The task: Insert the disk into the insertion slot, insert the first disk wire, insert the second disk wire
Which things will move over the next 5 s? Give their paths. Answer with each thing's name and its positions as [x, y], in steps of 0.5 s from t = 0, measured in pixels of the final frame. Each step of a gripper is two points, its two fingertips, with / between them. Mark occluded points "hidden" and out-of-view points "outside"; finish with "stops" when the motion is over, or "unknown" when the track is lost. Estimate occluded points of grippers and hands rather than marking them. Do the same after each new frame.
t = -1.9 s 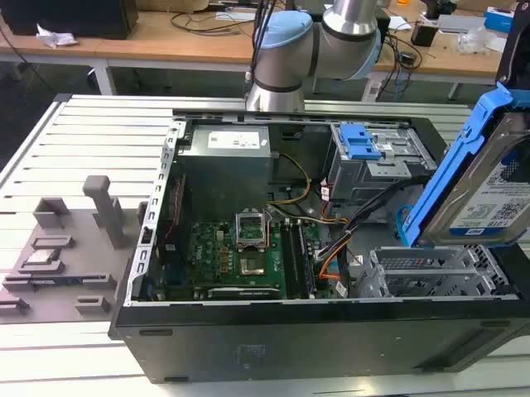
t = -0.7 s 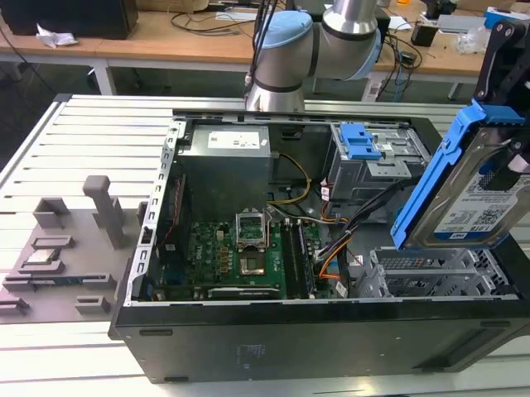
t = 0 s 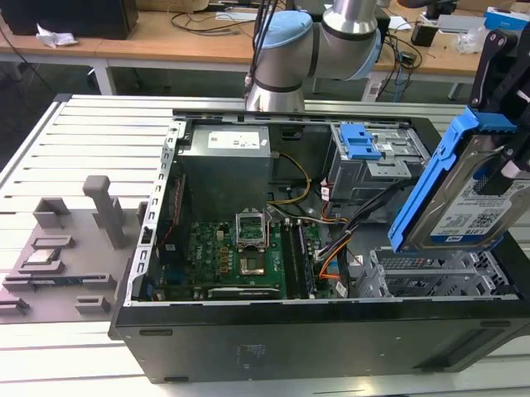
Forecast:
hard disk in blue caddy: [468, 184] [462, 192] [457, 200] [452, 208] [449, 212] [449, 211] [449, 212] [443, 219] [438, 227] [432, 234] [429, 238]
black two-finger gripper: [485, 182]/[489, 194] [478, 189]/[481, 200] [472, 197]/[475, 209] [466, 206]/[470, 218] [463, 210]/[467, 222] [464, 210]/[467, 221] [463, 210]/[467, 222] [457, 218]/[460, 229] [450, 226]/[453, 237] [443, 234]/[446, 245] [440, 238]/[443, 249]

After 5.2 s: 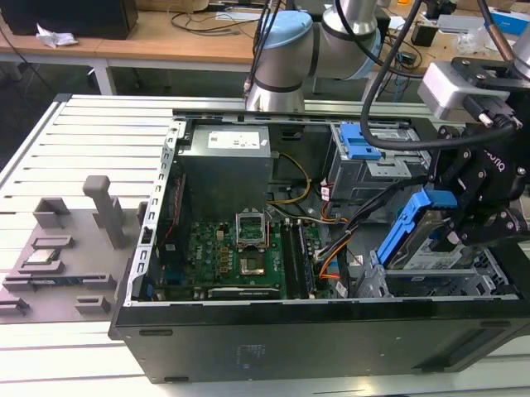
hard disk in blue caddy: [428, 240] [416, 267] [409, 283] stops
black two-finger gripper: [439, 240]/[442, 251] [433, 231]/[443, 251] [430, 224]/[443, 250] [430, 221]/[442, 247] [430, 219]/[442, 243] [437, 218]/[446, 239] [452, 221]/[458, 232] [439, 217]/[443, 227] [430, 215]/[434, 225] [427, 216]/[432, 228] [425, 218]/[431, 230]

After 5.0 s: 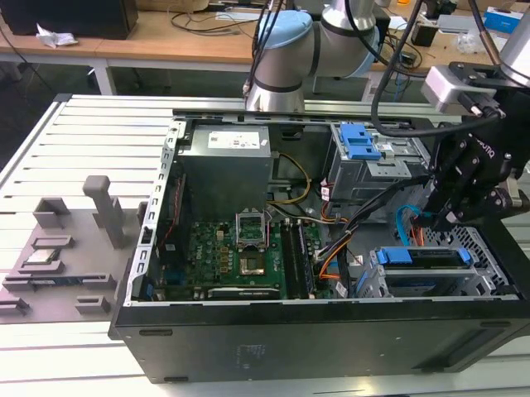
multicolored disk power cable: [422, 229] [422, 230] [422, 230] [422, 231] [427, 237] [429, 239] stops
black two-finger gripper: [425, 218]/[431, 230] [427, 221]/[432, 233] [429, 225]/[434, 235] [431, 228]/[436, 238] [438, 238]/[441, 246] [440, 242]/[443, 251] [441, 245]/[444, 253] stops

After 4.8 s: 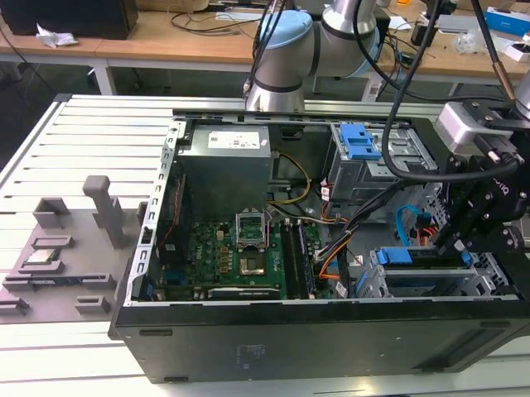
black two-finger gripper: [441, 248]/[444, 256] [444, 240]/[448, 249] [454, 213]/[459, 223] [456, 208]/[461, 218] [453, 208]/[459, 218] [439, 210]/[445, 222] [425, 212]/[431, 226] [419, 216]/[425, 229] [419, 221]/[423, 231] [419, 227]/[422, 234] [420, 235]/[424, 242]

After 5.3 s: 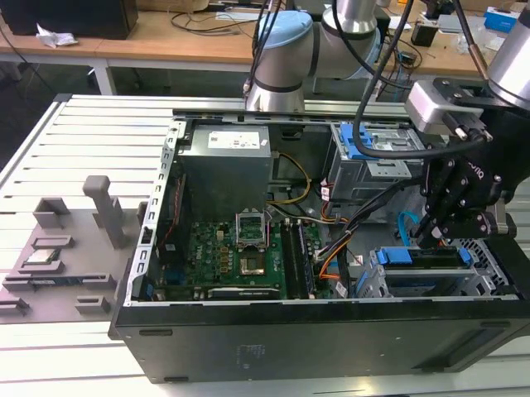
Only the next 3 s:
black two-finger gripper: [422, 240]/[425, 247] [422, 242]/[425, 249] [422, 244]/[426, 252] [423, 246]/[426, 254] [424, 246]/[427, 253] [428, 234]/[432, 242] [431, 224]/[436, 233]

